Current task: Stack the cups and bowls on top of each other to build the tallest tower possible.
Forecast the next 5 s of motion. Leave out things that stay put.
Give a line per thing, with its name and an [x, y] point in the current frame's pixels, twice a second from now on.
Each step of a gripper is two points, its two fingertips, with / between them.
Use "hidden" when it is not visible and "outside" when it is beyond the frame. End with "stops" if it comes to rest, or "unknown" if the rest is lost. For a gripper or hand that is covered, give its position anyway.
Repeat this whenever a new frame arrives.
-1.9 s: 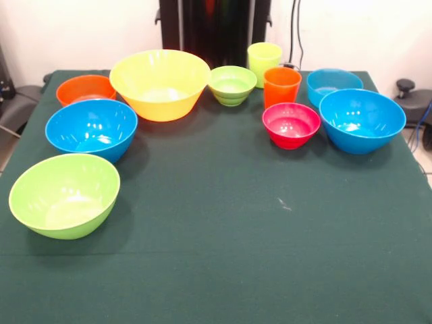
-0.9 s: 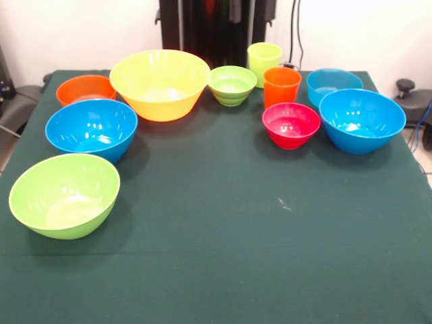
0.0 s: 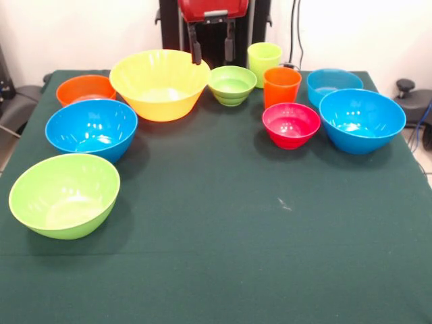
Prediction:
gripper: [230, 59]/[206, 62] [234, 50]/[208, 54] [222, 57]/[194, 61] [175, 80]/[145, 84] [164, 90]/[134, 95] [180, 83]/[149, 89] [182, 68]/[150, 74] [187, 66]/[154, 73] [193, 61]/[162, 68] [196, 53]/[166, 61] [204, 57]/[177, 65]

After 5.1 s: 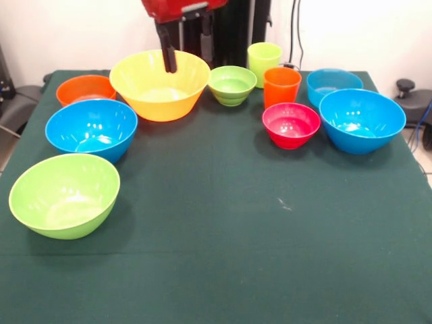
gripper: [210, 60]/[183, 69] [235, 71]/[213, 82] [244, 72]/[224, 83] [242, 78]/[223, 90] [250, 83]/[232, 96] [277, 88]/[262, 101] [295, 91]/[282, 105] [291, 93]/[279, 106] [286, 93]/[274, 106] [277, 93]/[265, 105] [261, 85]/[249, 98]

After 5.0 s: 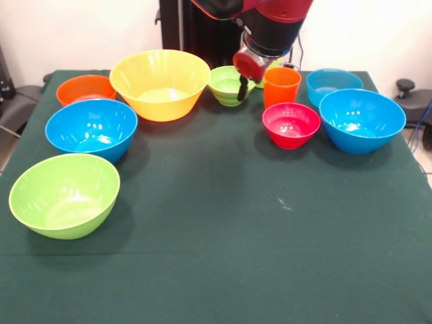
gripper: [261, 85]/[249, 98] [255, 79]/[243, 92] [253, 84]/[241, 96] [252, 90]/[242, 103] [249, 88]/[238, 101] [248, 85]/[237, 98] [242, 85]/[232, 98] [234, 82]/[223, 94] [220, 77]/[207, 88] [212, 73]/[199, 84] [202, 62]/[189, 73]

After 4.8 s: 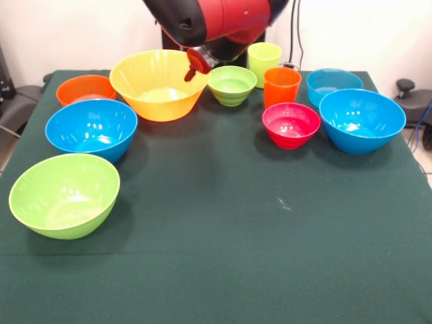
gripper: [207, 67]/[194, 78] [194, 55]/[181, 66] [203, 66]/[190, 77] [218, 76]/[206, 87] [222, 76]/[210, 87] [226, 76]/[215, 87] [226, 72]/[215, 83] [223, 70]/[212, 81] [226, 72]/[215, 83] [230, 76]/[219, 87] [238, 78]/[228, 89]

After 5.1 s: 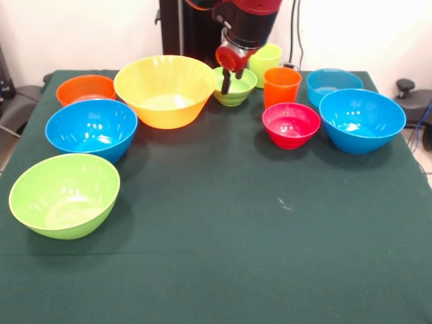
small green bowl: [232, 86] [232, 86] [232, 85] [231, 83] [231, 83] [231, 83] [230, 81] [228, 77] [228, 76] [228, 76] [244, 71]
green cup: [264, 65] [264, 65] [264, 65] [264, 65] [264, 65] [264, 65] [264, 65] [265, 64] [266, 63] [266, 63] [296, 56]
gripper: [241, 79]/[231, 90] [249, 79]/[239, 92] [255, 79]/[247, 92] [255, 79]/[246, 92] [251, 81]/[243, 93] [251, 81]/[243, 93] [252, 80]/[244, 92] [250, 78]/[243, 91] [251, 77]/[243, 90] [251, 77]/[243, 90] [246, 83]/[246, 83]

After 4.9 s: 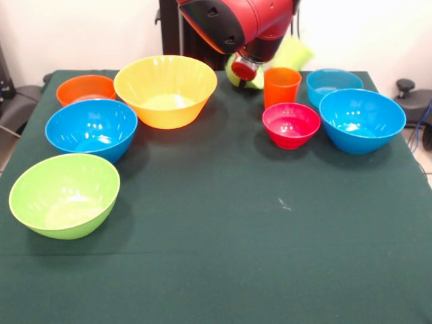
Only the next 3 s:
small green bowl: [244, 71] [244, 70] [244, 70] [240, 68] [239, 61] [242, 41] [237, 8]
green cup: [290, 55] [317, 60] [327, 62] stops
gripper: [248, 82]/[245, 85] [247, 83]/[247, 83] [247, 83]/[247, 83] [242, 81]/[242, 81] [240, 73]/[240, 73] [240, 43]/[240, 43] outside

